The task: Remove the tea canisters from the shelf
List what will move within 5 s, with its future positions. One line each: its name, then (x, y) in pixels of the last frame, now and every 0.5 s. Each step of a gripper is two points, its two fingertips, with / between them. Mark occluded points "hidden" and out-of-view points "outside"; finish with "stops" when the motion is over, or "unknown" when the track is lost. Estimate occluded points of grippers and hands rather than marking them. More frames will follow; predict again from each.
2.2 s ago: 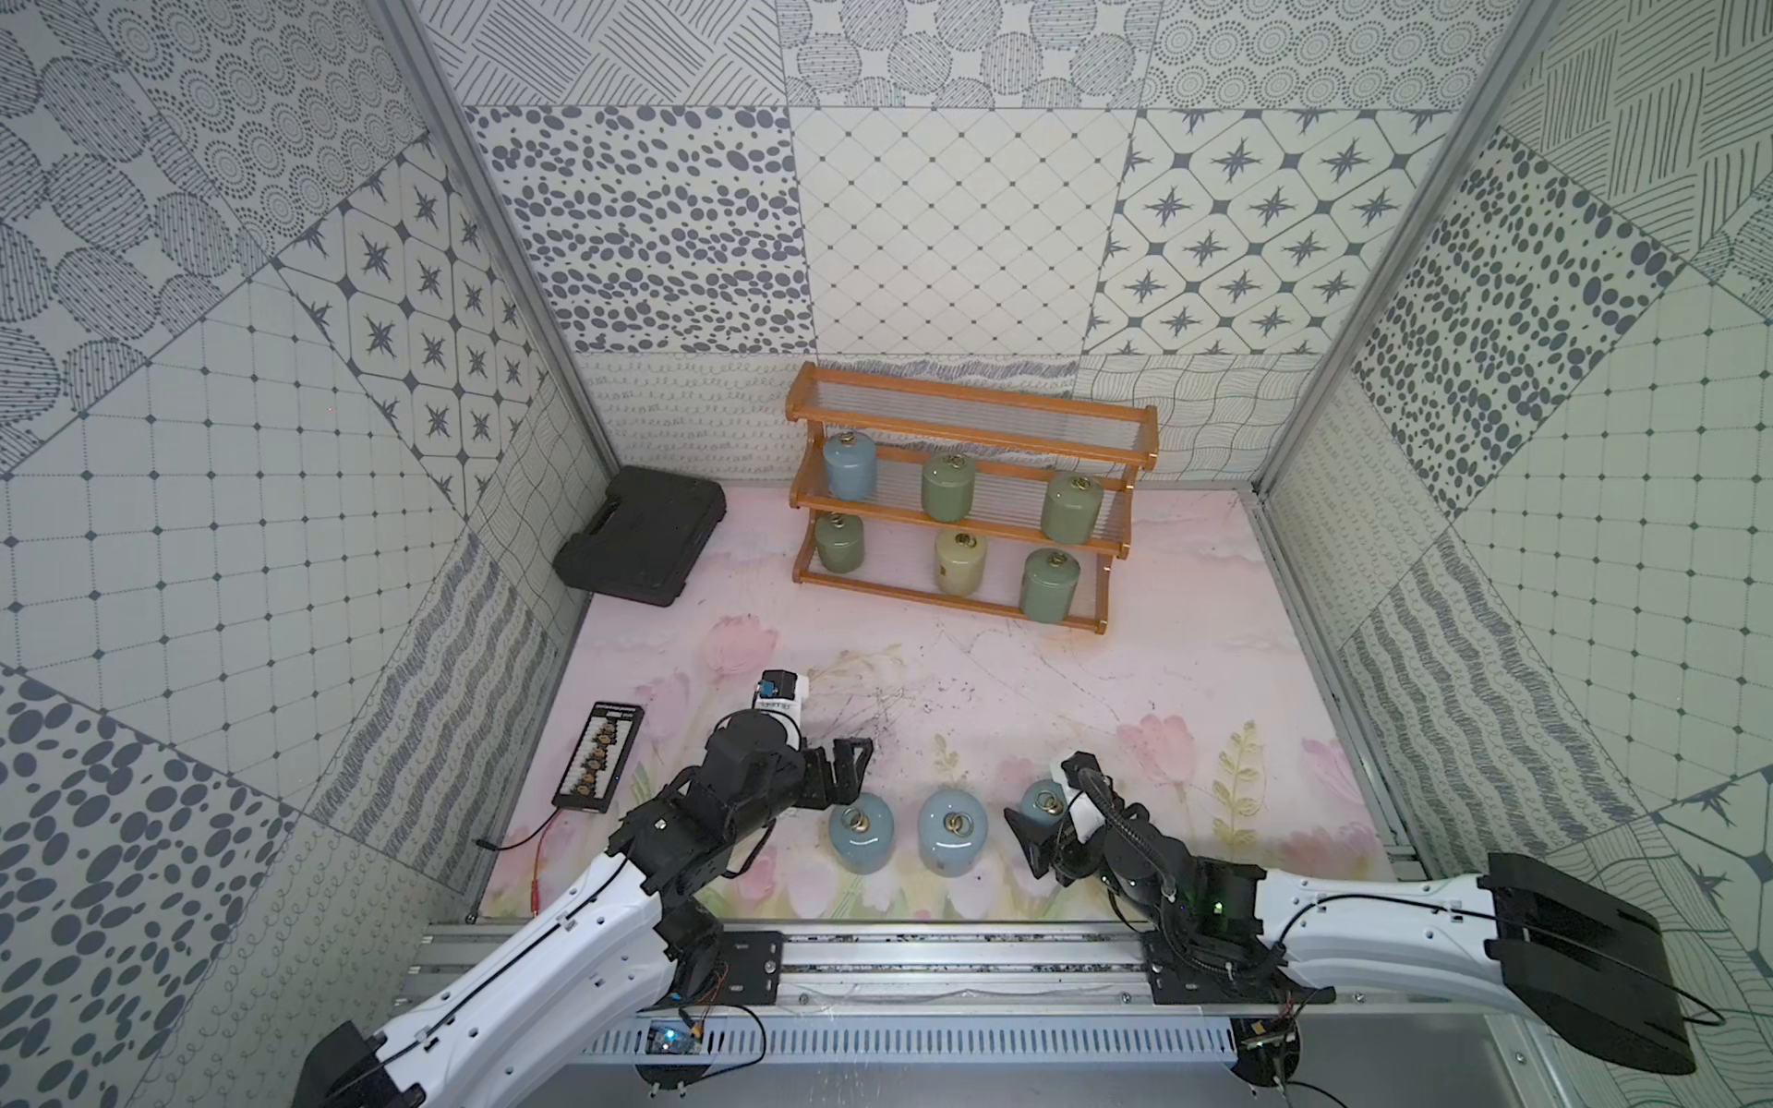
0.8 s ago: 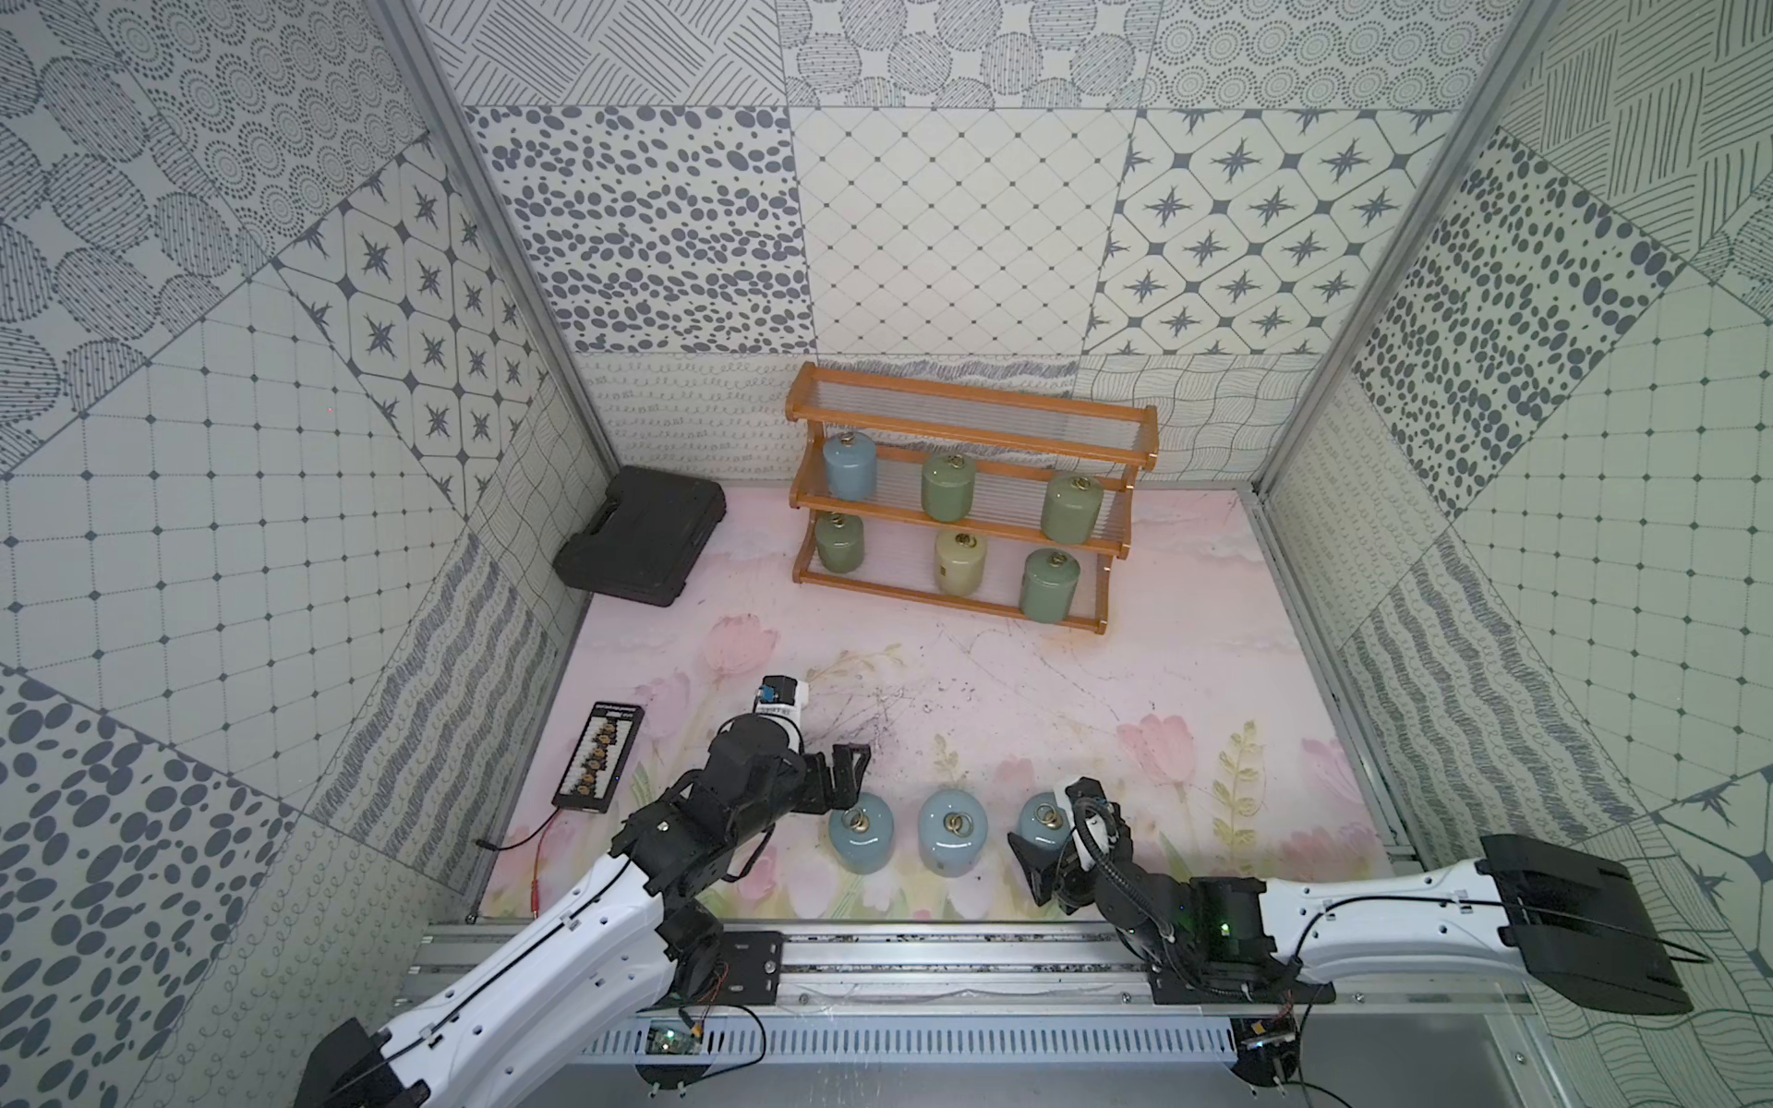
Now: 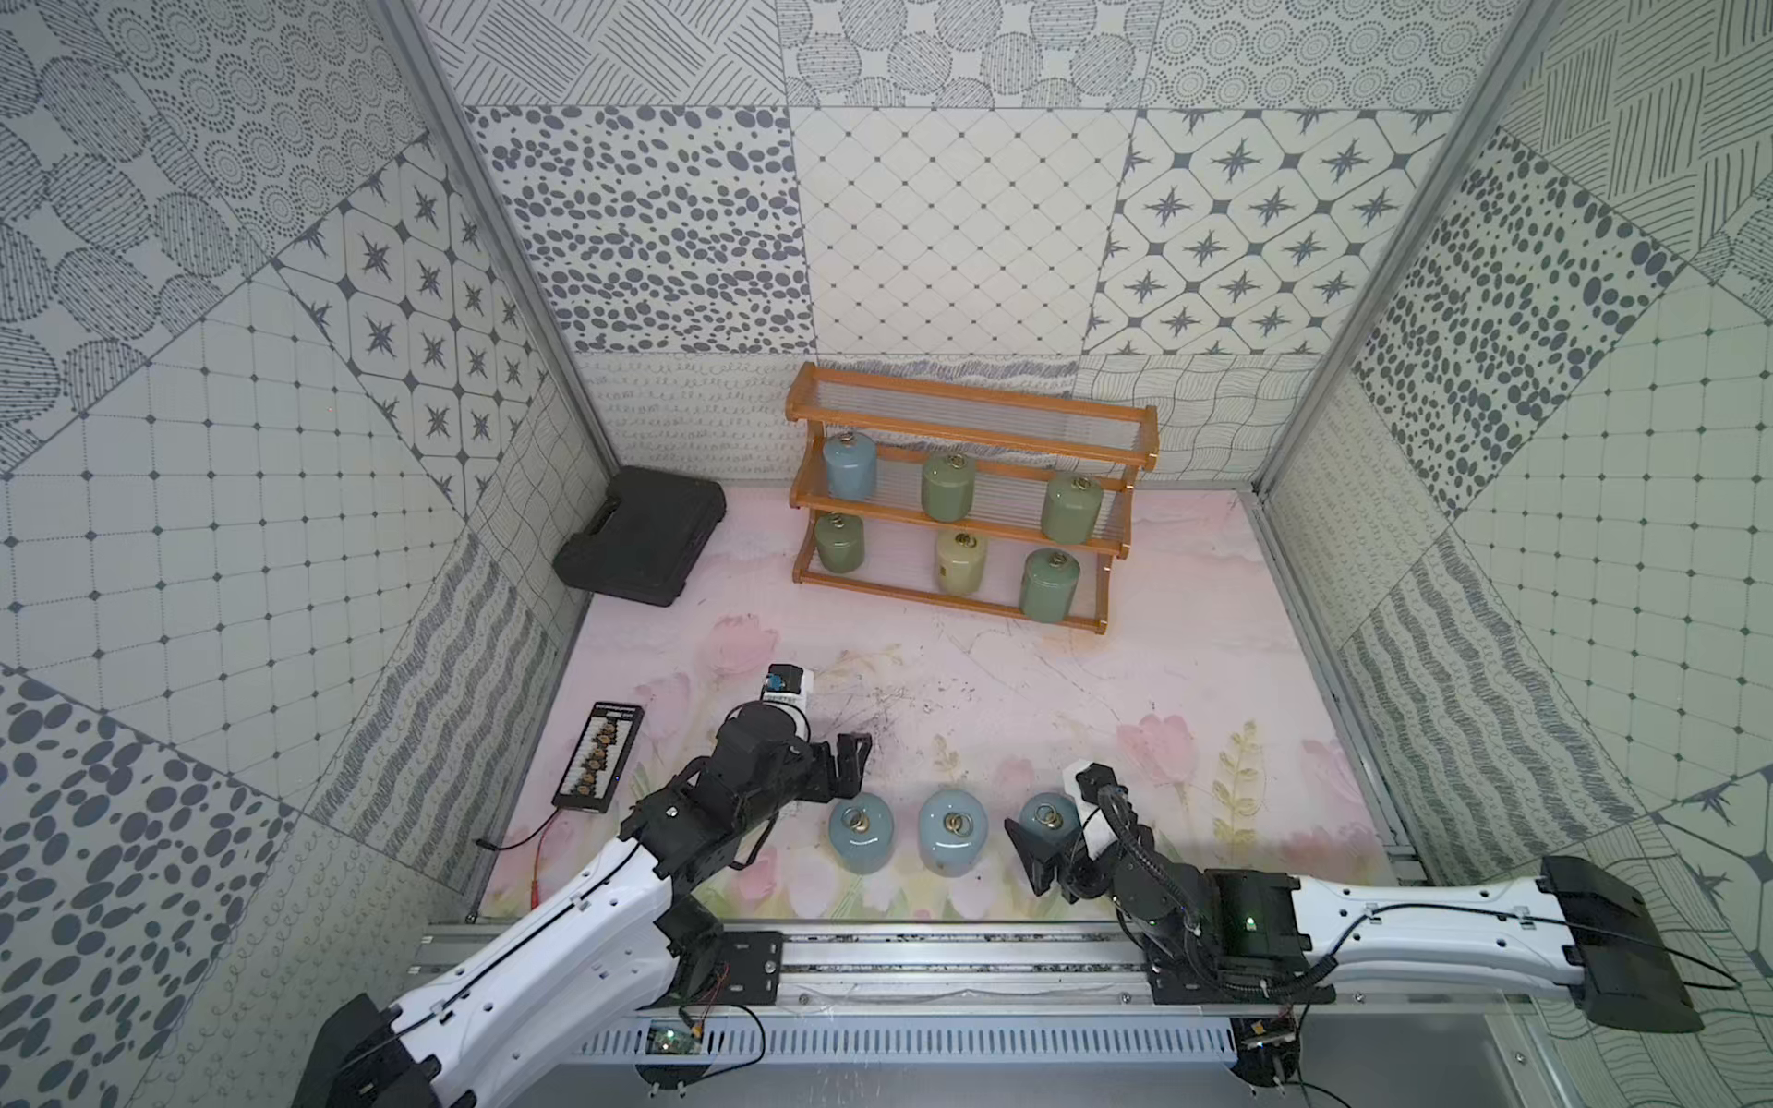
green tea canister: (1069, 507) (1069, 507) (1069, 507) (1069, 507) (1069, 507) (1069, 507) (1069, 507) (1073, 508) (1073, 519) (1062, 558) (1051, 633)
robot's left gripper: (803, 735)/(867, 740) (805, 721)/(871, 728) (827, 657)/(893, 666) (851, 660)/(913, 669) (861, 671)/(920, 679) (859, 683)/(917, 690) (858, 685)/(915, 691) (856, 687)/(914, 691) (855, 688)/(913, 692) (851, 683)/(910, 688) (841, 685)/(900, 693)
robot's right gripper: (1006, 824)/(1064, 782) (1005, 804)/(1066, 762) (1020, 694)/(1087, 673) (1040, 575)/(1106, 564) (1041, 524)/(1105, 512) (1038, 499)/(1102, 488) (1038, 488)/(1102, 478) (1043, 490)/(1097, 480) (1040, 501)/(1091, 490) (1018, 549)/(1066, 533) (1001, 623)/(1049, 601)

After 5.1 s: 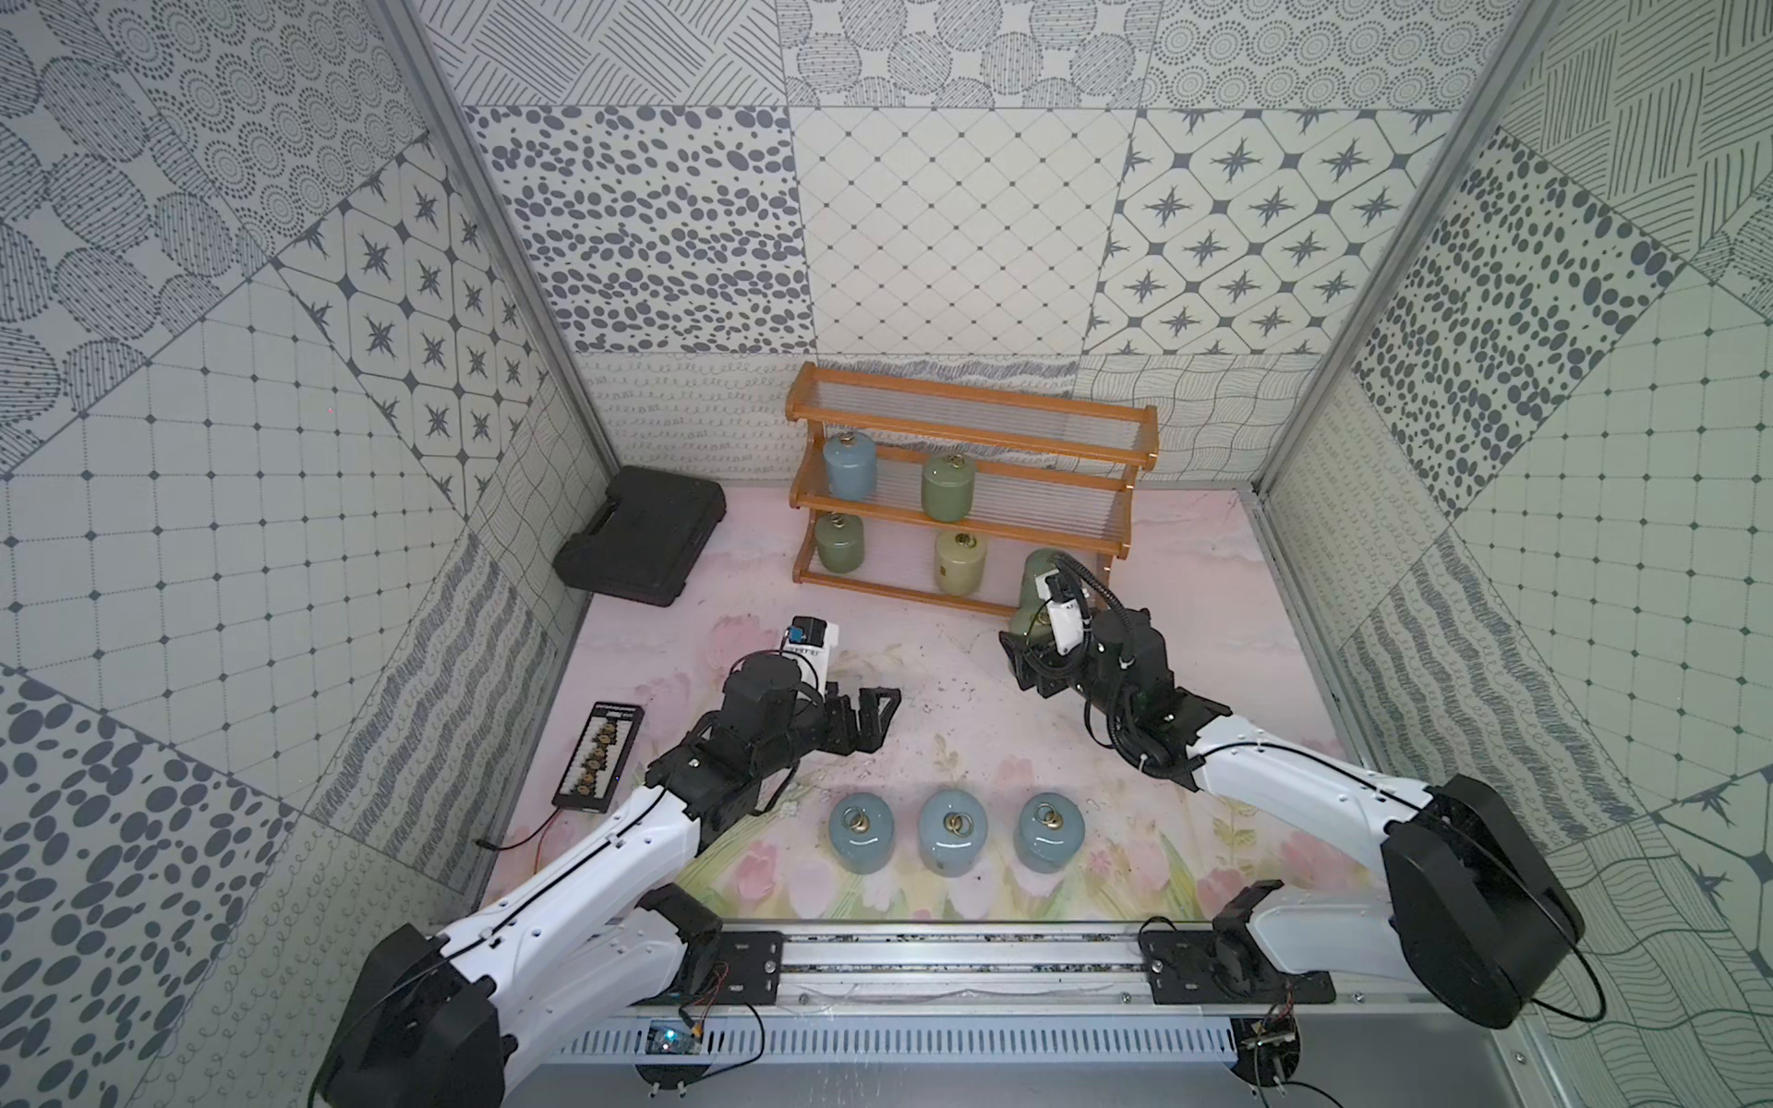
green tea canister: (1050, 643) (1048, 691) (1045, 711) (1039, 723) stops
robot's right gripper: (1001, 634)/(1050, 612) (1009, 689)/(1058, 668) (1006, 701)/(1053, 681) (1001, 716)/(1046, 694) (1003, 716)/(1048, 693) (1006, 722)/(1055, 699) (1007, 722)/(1057, 700) (1008, 718)/(1058, 695) (1004, 721)/(1052, 698) (997, 724)/(1045, 699) (995, 710)/(1051, 683)

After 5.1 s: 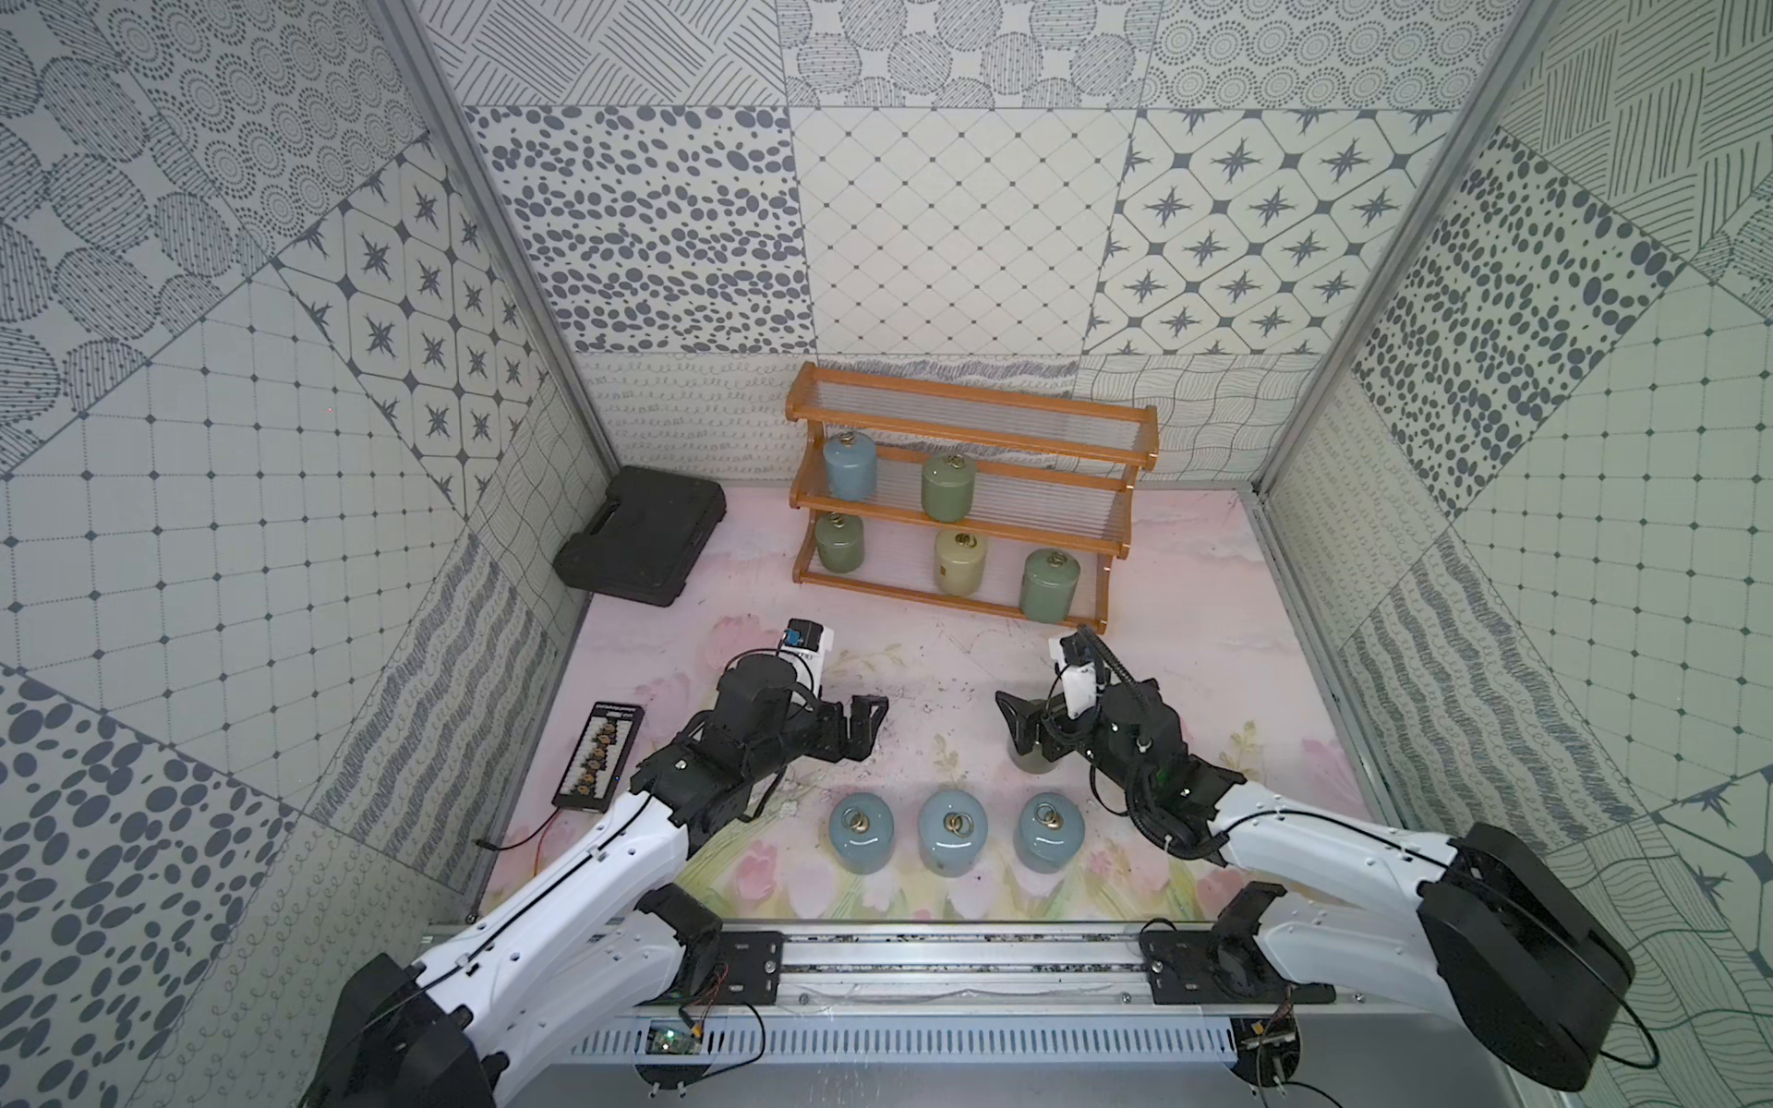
blue tea canister: (851, 465) (851, 465) (851, 465) (851, 465) (851, 465) (851, 465) (851, 465) (853, 465) (853, 468) (866, 491) (894, 548)
robot's left gripper: (822, 691)/(885, 704) (820, 609)/(884, 619) (828, 534)/(890, 547) (825, 493)/(884, 506) (825, 464)/(883, 478) (837, 442)/(892, 458) (843, 437)/(894, 454) (846, 441)/(890, 457) (845, 440)/(889, 457) (860, 463)/(904, 481) (885, 512)/(929, 536)
robot's right gripper: (997, 697)/(1054, 670) (1034, 661)/(1096, 640) (1042, 663)/(1106, 644) (1049, 664)/(1113, 647) (1052, 663)/(1117, 648) (1053, 659)/(1118, 645) (1053, 660)/(1119, 646) (1054, 659)/(1120, 646) (1056, 658)/(1122, 646) (1063, 660)/(1129, 648) (1072, 666)/(1138, 654)

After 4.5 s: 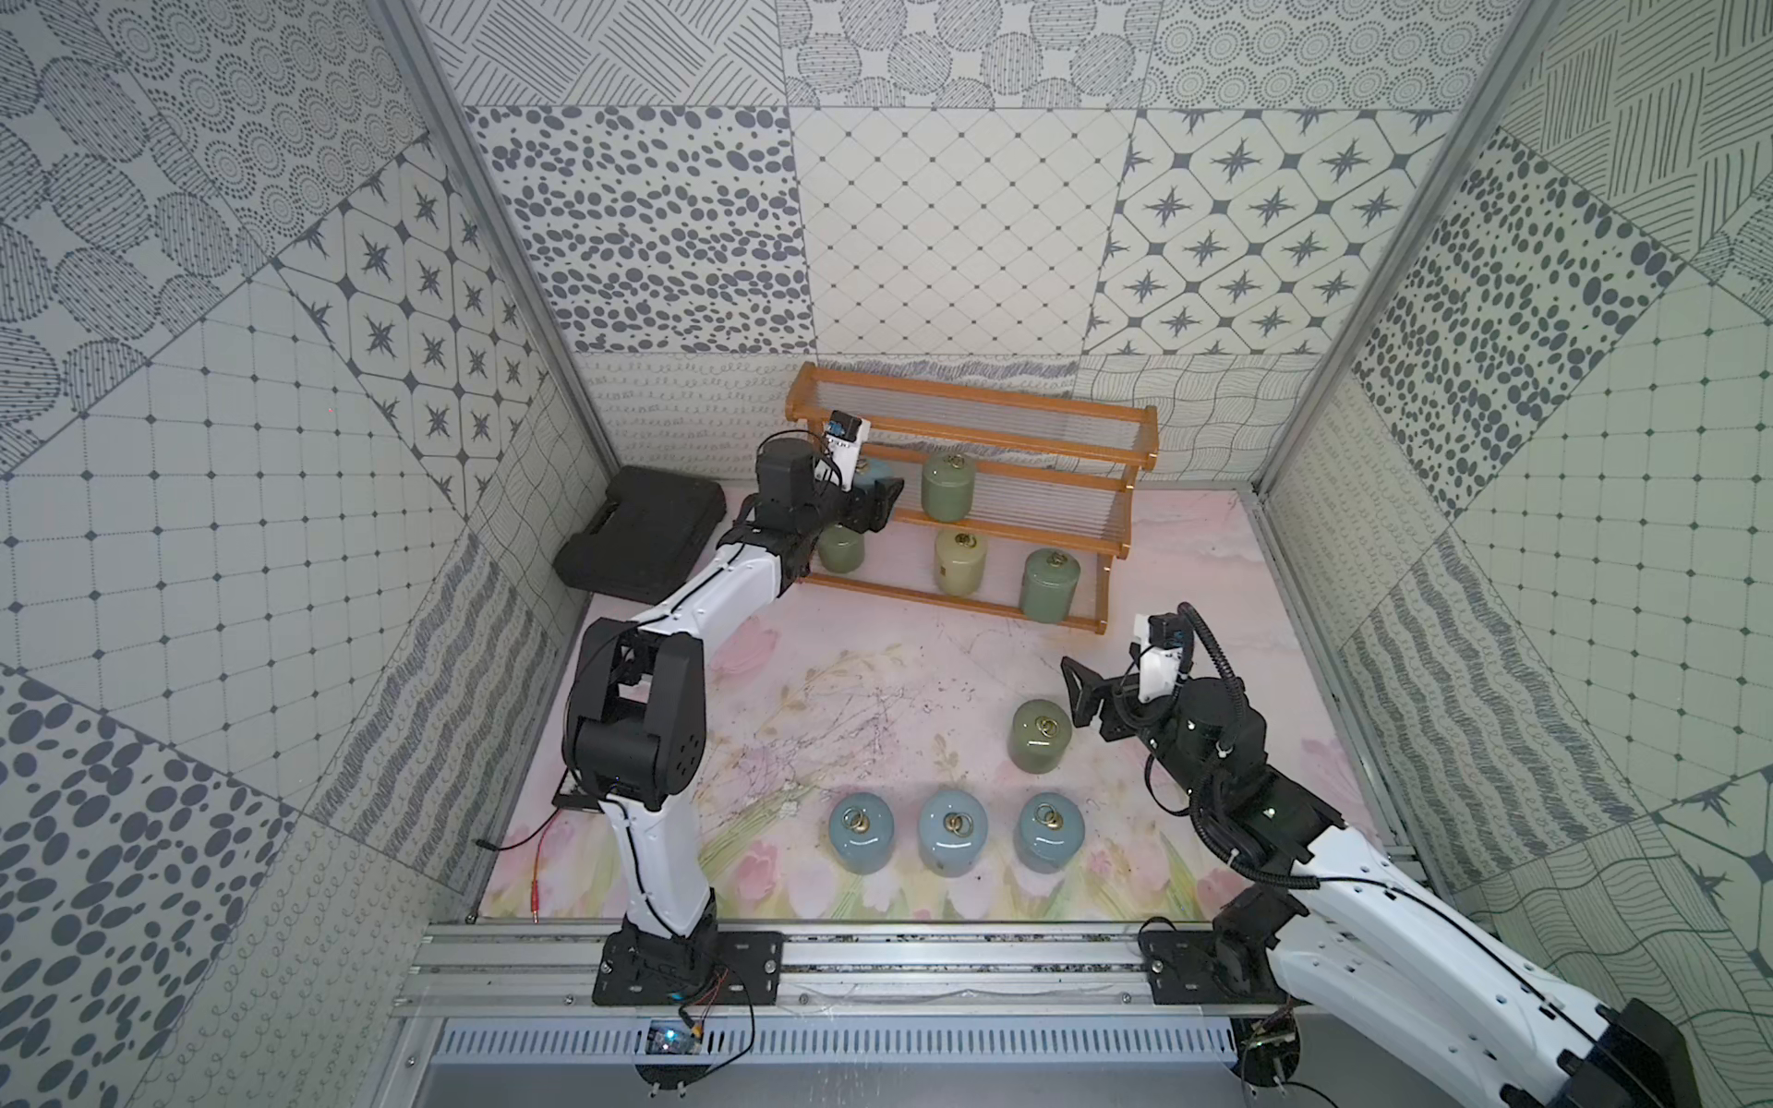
blue tea canister: (867, 493) (896, 552) (922, 630) (940, 692) (948, 713) (952, 717) stops
robot's left gripper: (861, 465)/(905, 483) (888, 518)/(932, 543) (920, 608)/(962, 639) (931, 661)/(973, 694) (943, 683)/(985, 715) (951, 683)/(992, 715) (948, 689)/(988, 721) (946, 691)/(987, 723) (945, 696)/(988, 731) (945, 695)/(990, 731) (943, 680)/(993, 719)

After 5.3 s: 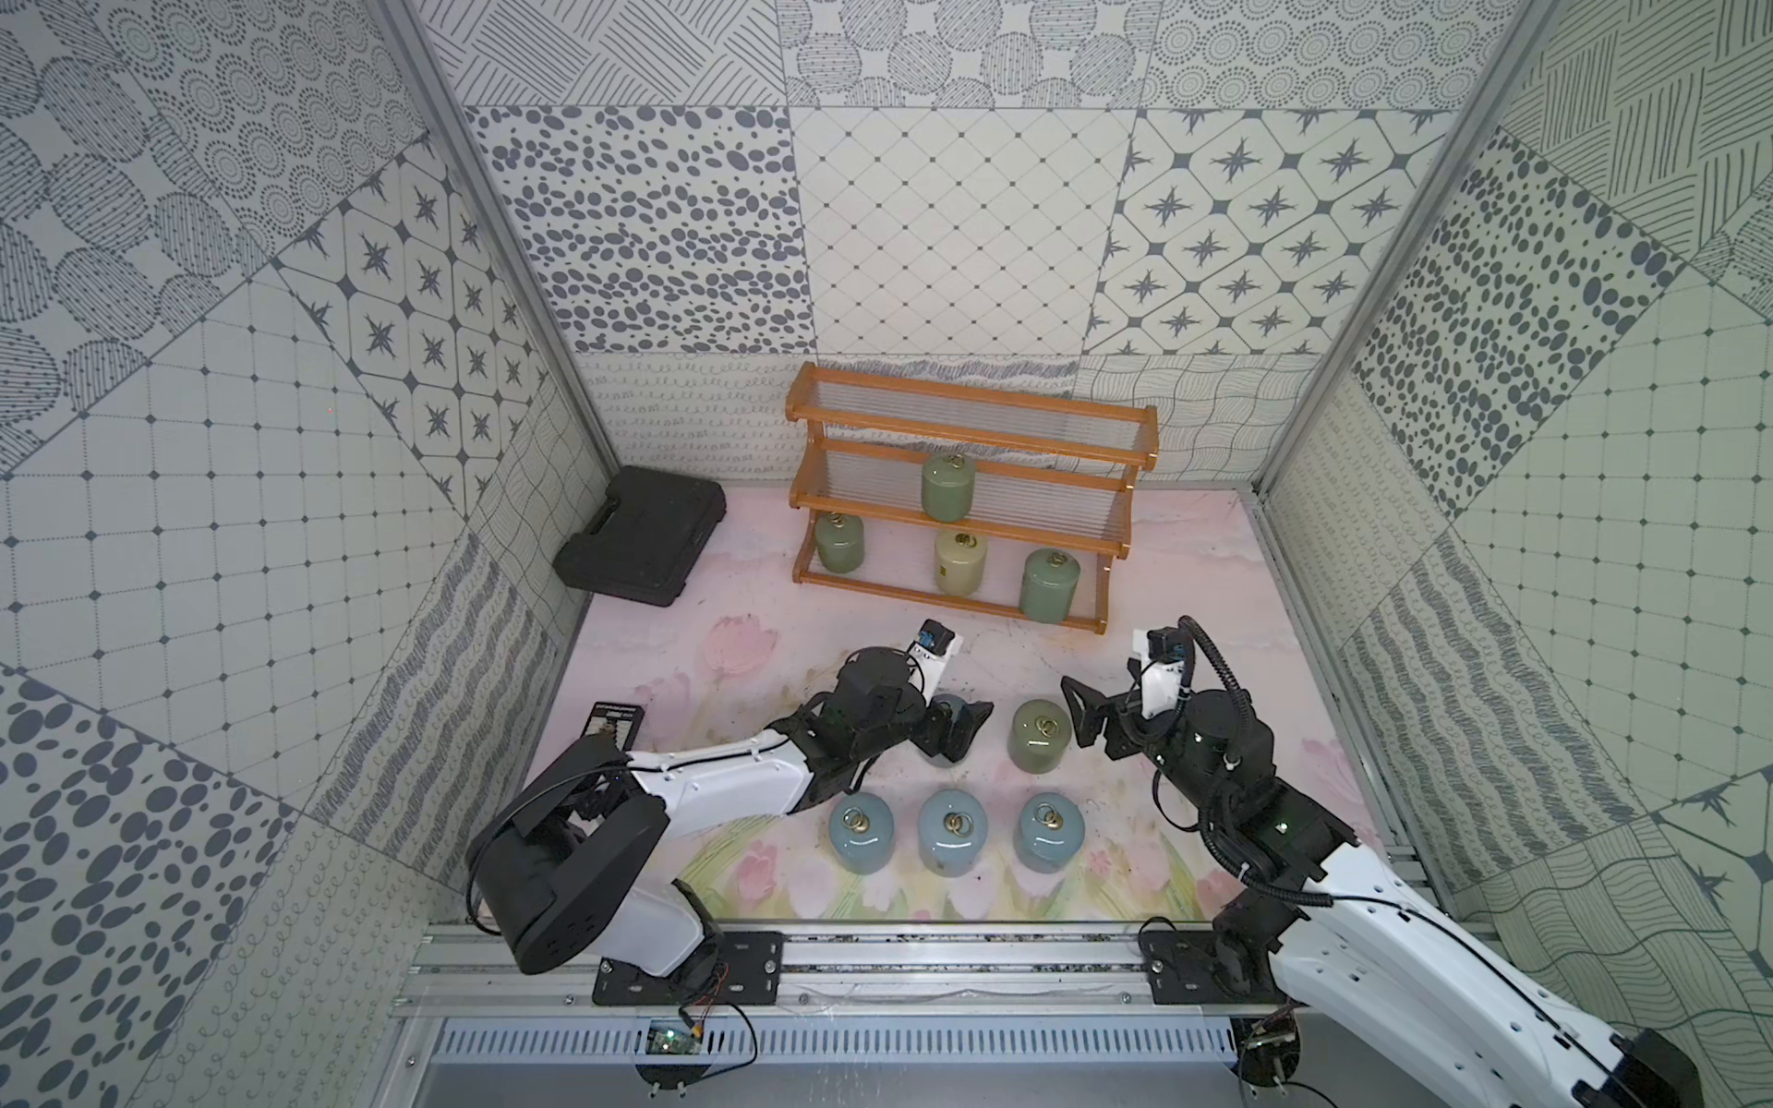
green tea canister: (947, 488) (947, 488) (947, 488) (947, 488) (947, 488) (946, 488) (941, 497) (922, 544) (899, 602) (883, 655) (879, 688)
robot's left gripper: (938, 670)/(992, 710) (908, 594)/(968, 628) (902, 507)/(961, 535) (922, 474)/(978, 501) (930, 461)/(985, 486) (940, 455)/(986, 477) (939, 461)/(982, 482) (919, 503)/(962, 525) (891, 577)/(935, 599) (875, 629)/(919, 648) (869, 661)/(914, 680)

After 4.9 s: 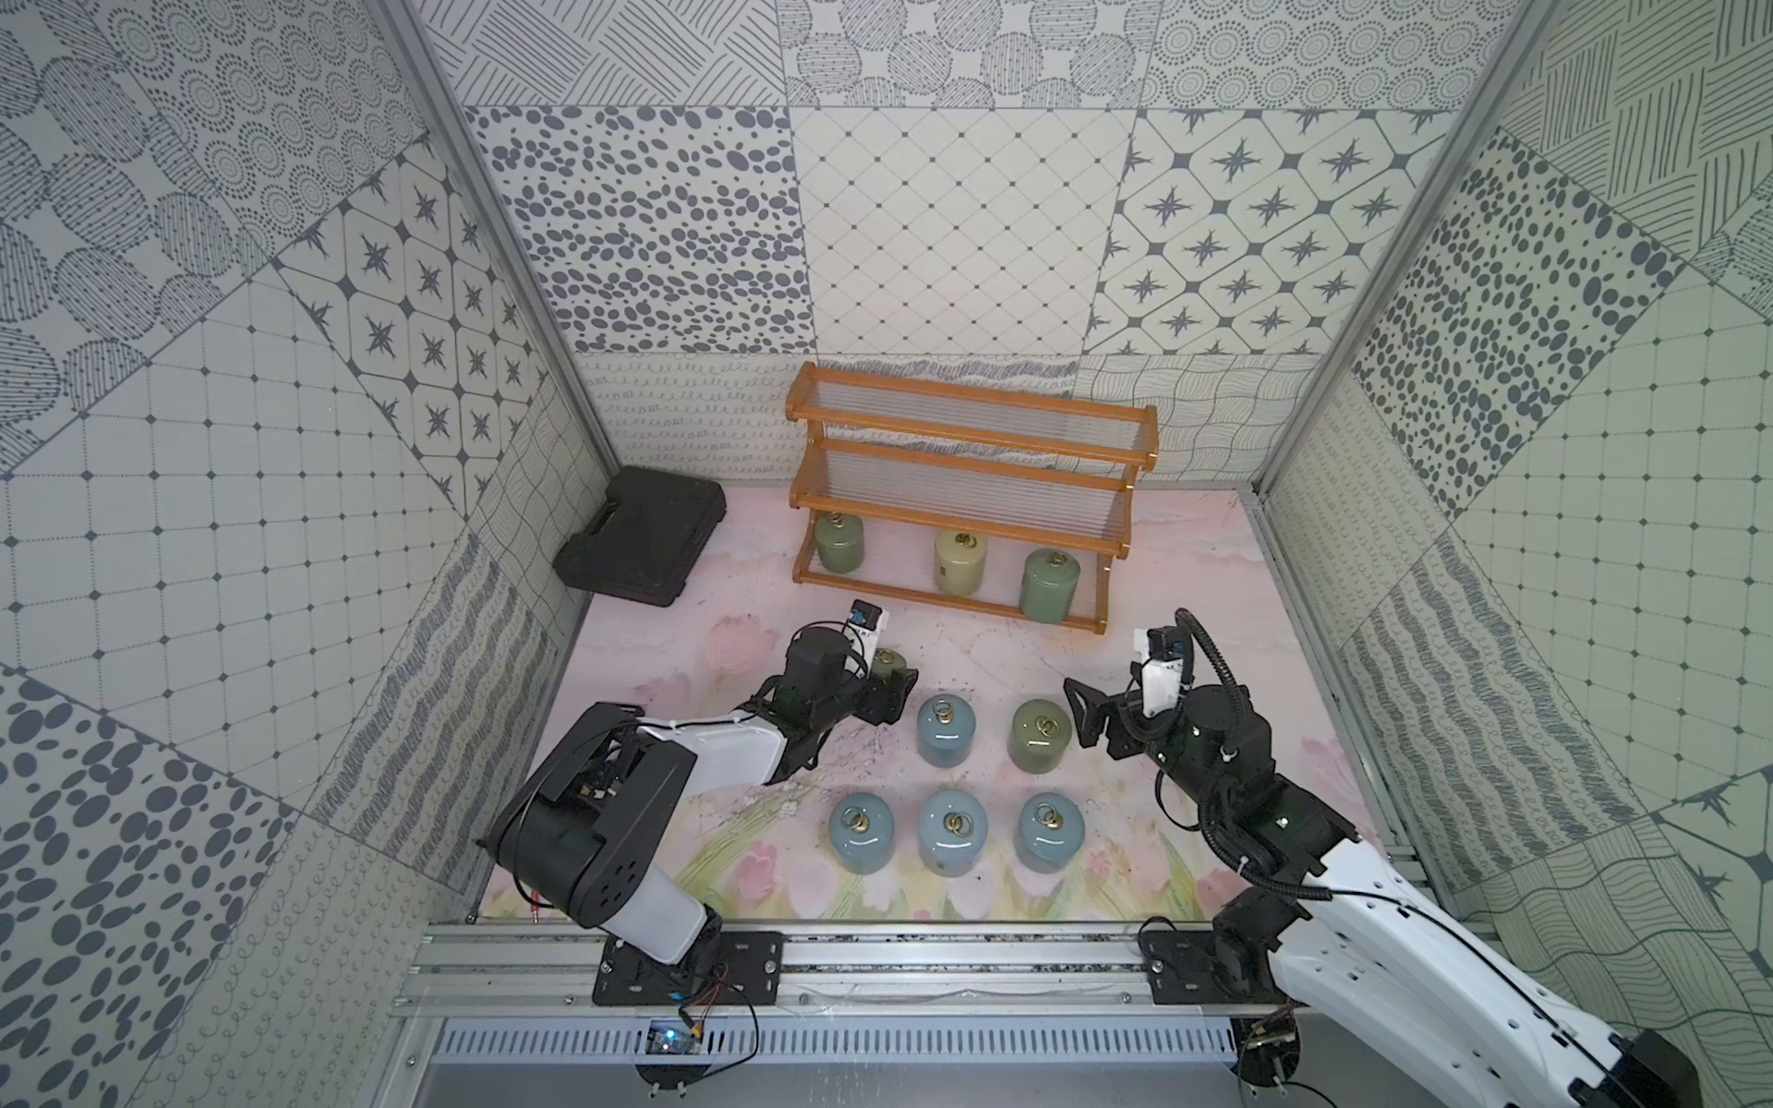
green tea canister: (881, 684) (873, 704) (873, 709) (871, 717) stops
robot's left gripper: (872, 656)/(917, 676) (861, 674)/(908, 693) (860, 679)/(908, 697) (856, 688)/(905, 705) (853, 692)/(906, 711) (850, 692)/(904, 710) (841, 694)/(897, 711) (841, 679)/(904, 698) (859, 627)/(925, 648) (866, 633)/(930, 656) (856, 651)/(920, 672)
robot's right gripper: (1066, 682)/(1131, 668) (1064, 685)/(1128, 670) (1063, 686)/(1127, 671) (1061, 687)/(1125, 672) (1058, 687)/(1121, 672) (1057, 686)/(1120, 672) (1054, 685)/(1117, 670) (1054, 686)/(1117, 671) (1051, 682)/(1113, 669) (1049, 670)/(1111, 658) (1034, 605)/(1093, 598)

